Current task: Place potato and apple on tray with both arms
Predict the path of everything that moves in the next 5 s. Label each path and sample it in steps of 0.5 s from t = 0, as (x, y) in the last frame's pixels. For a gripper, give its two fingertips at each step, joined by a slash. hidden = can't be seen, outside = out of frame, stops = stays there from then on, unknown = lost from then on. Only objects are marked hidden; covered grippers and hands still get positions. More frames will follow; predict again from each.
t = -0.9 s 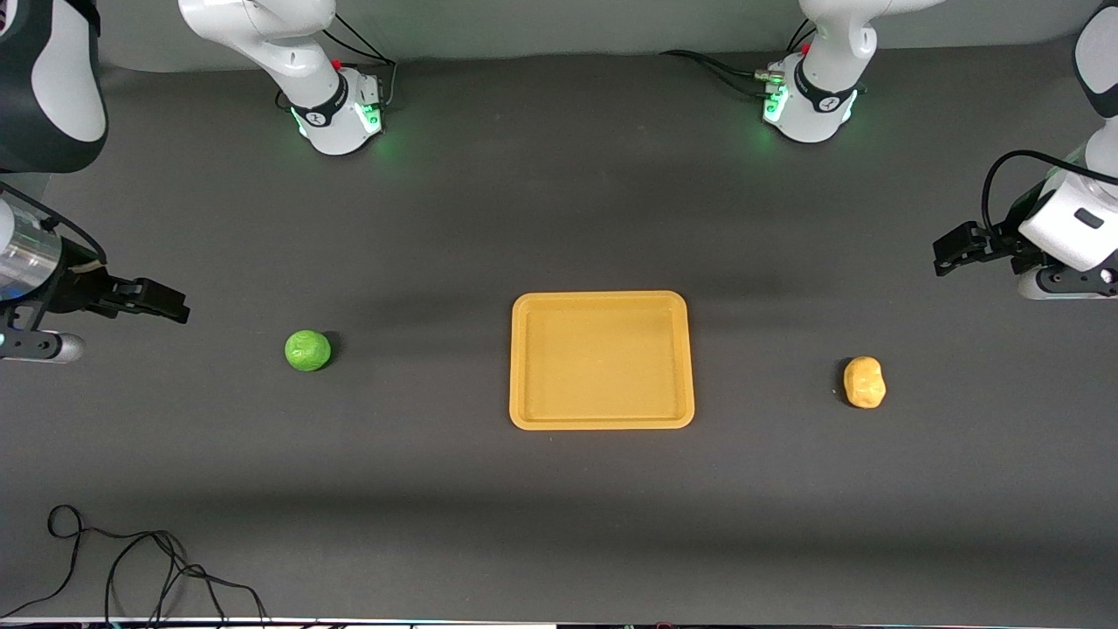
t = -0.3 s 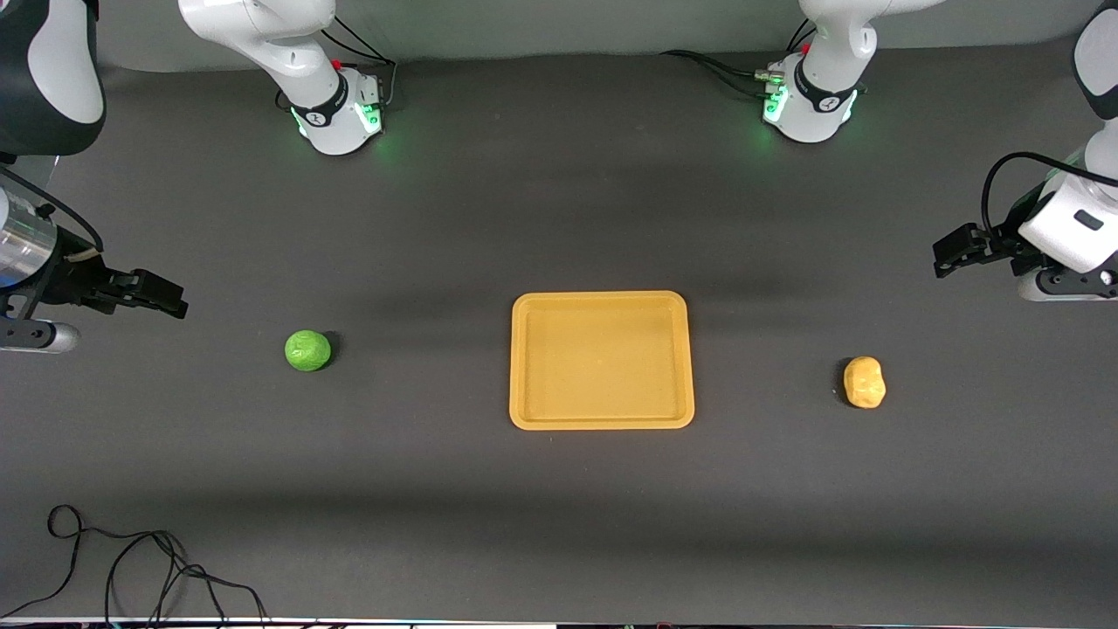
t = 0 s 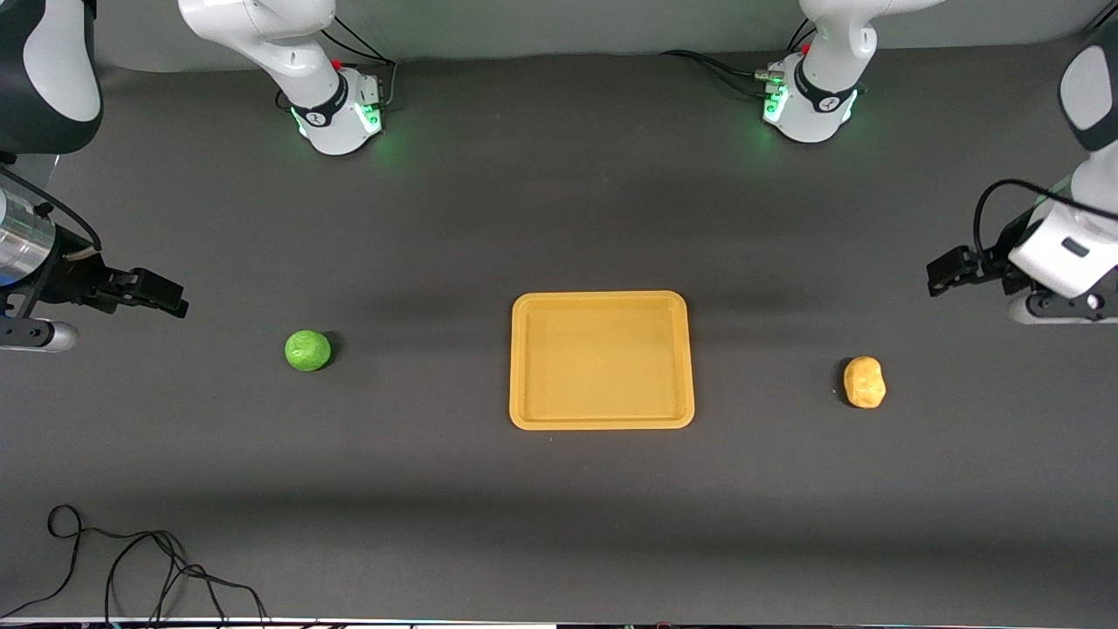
green apple: (307, 351) (307, 351) (307, 351) (307, 351) (306, 351) (300, 353) (266, 349) (306, 353) (383, 357) (470, 360) (557, 363)
yellow potato: (863, 381) (863, 381) (863, 381) (862, 382) (863, 387) (810, 353) hidden hidden hidden hidden (660, 348)
robot's left gripper: (935, 289)/(1006, 288) (906, 340)/(968, 339) (872, 362)/(927, 363) (842, 374)/(888, 375) (850, 381)/(880, 382) (812, 348)/(848, 347) (693, 327)/(727, 322) (647, 336)/(677, 331) (643, 338)/(672, 334) (639, 341)/(684, 336) (695, 350)/(749, 343)
robot's right gripper: (118, 307)/(183, 311) (133, 317)/(197, 318) (209, 354)/(263, 355) (271, 352)/(318, 350) (280, 352)/(325, 350) (287, 355)/(325, 355) (256, 349)/(295, 349) (275, 360)/(317, 359) (405, 362)/(445, 366) (511, 379)/(545, 391) (552, 364)/(586, 376)

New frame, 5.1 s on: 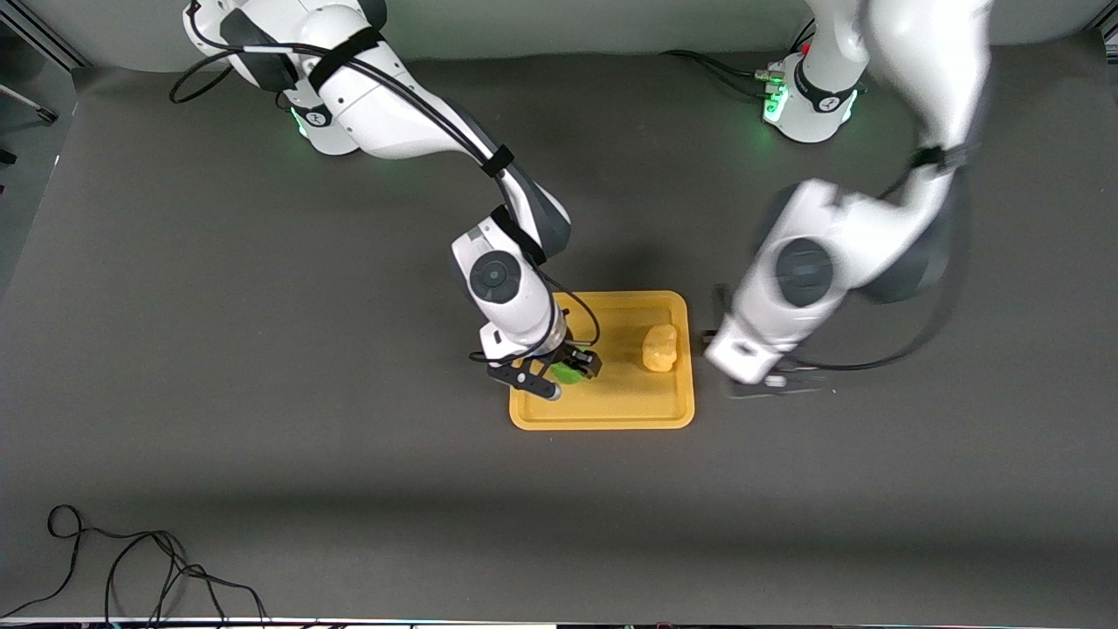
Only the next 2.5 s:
robot's left gripper: (719, 351)/(775, 344) (904, 321)/(970, 320) (973, 270)/(1049, 270) (936, 271)/(1011, 270) (924, 272)/(999, 271) (927, 274)/(1001, 273)
robot's right gripper: (556, 362)/(589, 374) (574, 350)/(607, 361) (563, 352)/(605, 366) (495, 359)/(543, 374) (325, 365)/(378, 369) (194, 330)/(254, 332)

